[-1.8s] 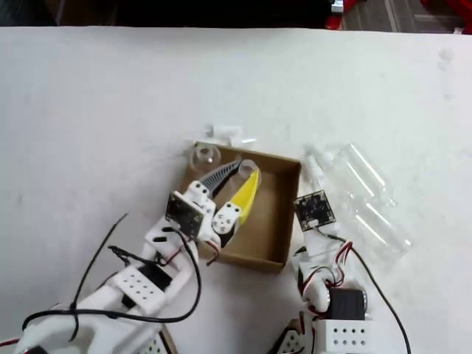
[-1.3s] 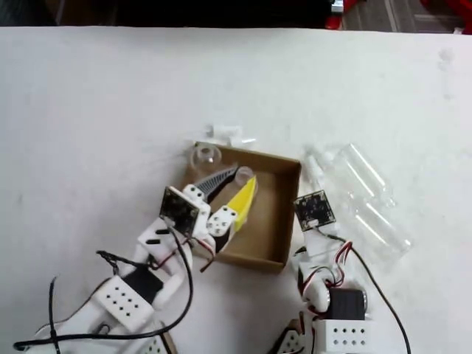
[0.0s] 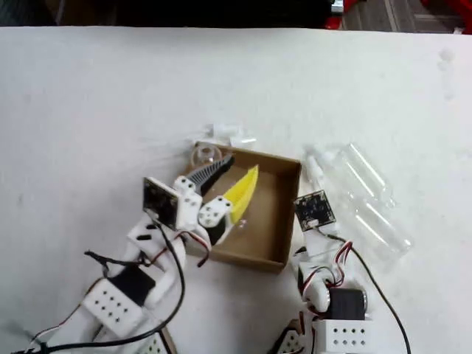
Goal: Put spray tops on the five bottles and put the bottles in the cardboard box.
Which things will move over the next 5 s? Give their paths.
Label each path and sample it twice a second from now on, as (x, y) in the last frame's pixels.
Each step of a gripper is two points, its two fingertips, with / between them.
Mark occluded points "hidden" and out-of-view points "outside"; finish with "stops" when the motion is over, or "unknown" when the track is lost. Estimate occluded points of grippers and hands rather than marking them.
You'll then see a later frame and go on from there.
left gripper: (234, 155)/(258, 165) (161, 141)/(188, 145) (127, 148)/(154, 148) (103, 160)/(128, 157) (84, 171)/(108, 164) (86, 171)/(110, 165) (89, 172)/(113, 166) (95, 172)/(119, 168) (101, 171)/(126, 169) stops
right gripper: (302, 215)/(313, 213) (302, 215)/(313, 213) (303, 214)/(314, 211) (304, 213)/(315, 209) (310, 210)/(324, 206) (335, 200)/(360, 197) (362, 196)/(390, 190) (377, 195)/(405, 184) (351, 195)/(375, 181) (349, 203)/(365, 190) (354, 196)/(368, 186)

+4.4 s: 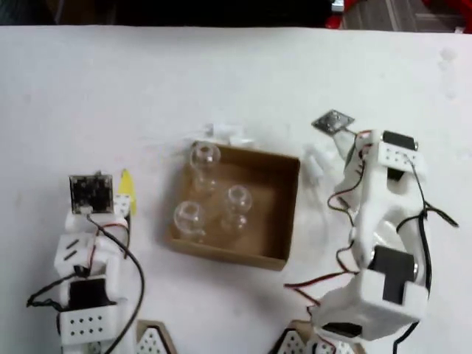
clear plastic bottle: (377, 226) (382, 223) (388, 219) (382, 211) (330, 180) (288, 158) (288, 173) (286, 178) (286, 176) (283, 179) (279, 179)
right gripper: (347, 204)/(364, 191) (353, 198)/(367, 187) (359, 191)/(371, 183) (354, 179)/(364, 172) (306, 143)/(320, 138) (268, 118)/(285, 114) (269, 139)/(286, 134) (269, 147)/(285, 143) (272, 145)/(287, 141) (277, 142)/(299, 138) (280, 143)/(308, 137)

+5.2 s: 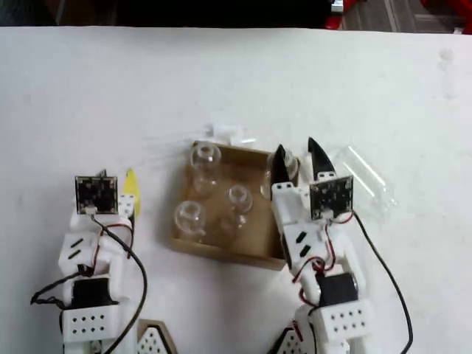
clear plastic bottle: (363, 178) (363, 178) (363, 178) (363, 178) (363, 178) (361, 177) (361, 175) (361, 175) (360, 176) (361, 175) (374, 143)
left gripper: (105, 170)/(131, 168) (105, 171)/(131, 169) (105, 171)/(131, 169) (105, 171)/(131, 169) (105, 171)/(131, 169) (105, 171)/(131, 169) (105, 171)/(131, 169) (105, 171)/(131, 169) (105, 171)/(131, 169) (105, 171)/(131, 169) (105, 164)/(141, 163)
right gripper: (281, 145)/(310, 137) (365, 151)/(399, 154) (376, 177)/(410, 177) (382, 198)/(410, 189) (381, 206)/(404, 191) (375, 205)/(396, 190) (374, 204)/(388, 194) (375, 204)/(386, 195) (375, 204)/(386, 195) (375, 204)/(386, 195) (389, 179)/(401, 170)

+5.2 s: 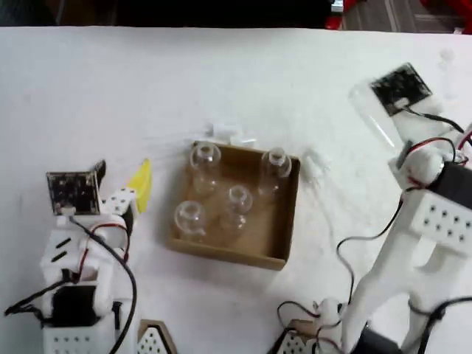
clear plastic bottle: (382, 122) (285, 136) (233, 176) (219, 192) (239, 197) (266, 206) (286, 216) (278, 226) (260, 237) (255, 234) (254, 234)
left gripper: (104, 159)/(147, 159) (125, 148)/(181, 160) (147, 152)/(199, 166) (160, 156)/(211, 170) (141, 160)/(189, 166) (104, 164)/(147, 158) (74, 167)/(113, 151) (74, 167)/(114, 150) (77, 170)/(115, 153) (82, 169)/(122, 154) (88, 152)/(136, 155)
right gripper: (398, 162)/(412, 153) (331, 170)/(341, 155) (279, 202)/(288, 184) (258, 216)/(268, 197) (265, 217)/(276, 199) (276, 216)/(285, 200) (283, 219)/(292, 205) (276, 231)/(285, 217) (263, 245)/(271, 231) (264, 237)/(279, 212) (352, 165)/(404, 167)

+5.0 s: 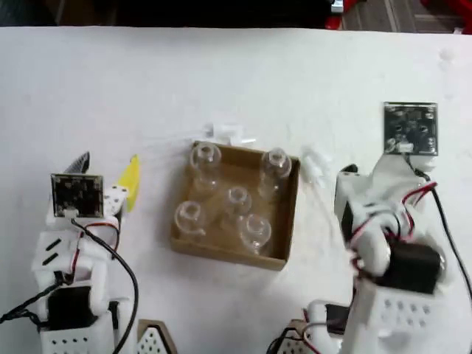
white spray top with tube: (212, 133) (212, 133) (212, 133) (212, 133) (211, 133) (198, 131) (146, 118) (152, 132) (156, 140) stops
white spray top with tube: (228, 142) (228, 142) (228, 142) (228, 142) (227, 140) (226, 137) (225, 139) (225, 139) (225, 139) (225, 139) (224, 133)
white spray top with tube: hidden hidden hidden hidden hidden (191, 136) (138, 128) (130, 171) (125, 197) stops
left gripper: (88, 152)/(136, 155) (129, 125)/(149, 151) (159, 122)/(165, 153) (172, 127)/(175, 160) (178, 132)/(179, 154) (171, 134)/(171, 141) (131, 125)/(133, 133) (115, 148)/(117, 173) (124, 150)/(130, 183) (158, 132)/(169, 158) (167, 133)/(174, 151)
right gripper: (352, 165)/(404, 167) (334, 185)/(376, 185) (330, 189)/(370, 189) (330, 190)/(370, 190) (329, 191)/(369, 191) (328, 191)/(367, 191) (322, 191)/(360, 191) stops

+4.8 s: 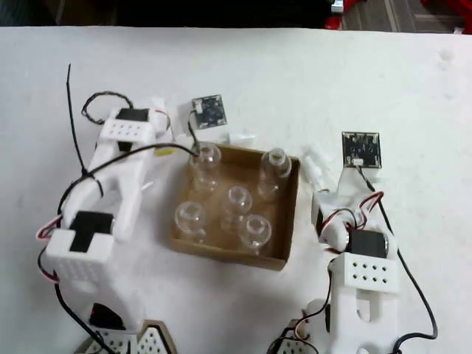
white spray top with tube: (225, 139) (223, 124) (218, 117) (220, 118) (220, 118) (212, 117) (174, 109) (134, 110) (142, 127) (146, 129) (146, 129)
left gripper: (166, 128)/(174, 151) (170, 140)/(173, 150) (172, 137)/(178, 149) (184, 115)/(197, 133) (193, 117)/(203, 134) (192, 121)/(196, 127) (161, 111)/(165, 116) (111, 114)/(116, 129) (94, 128)/(107, 155) (97, 127)/(118, 148) (113, 121)/(135, 139)

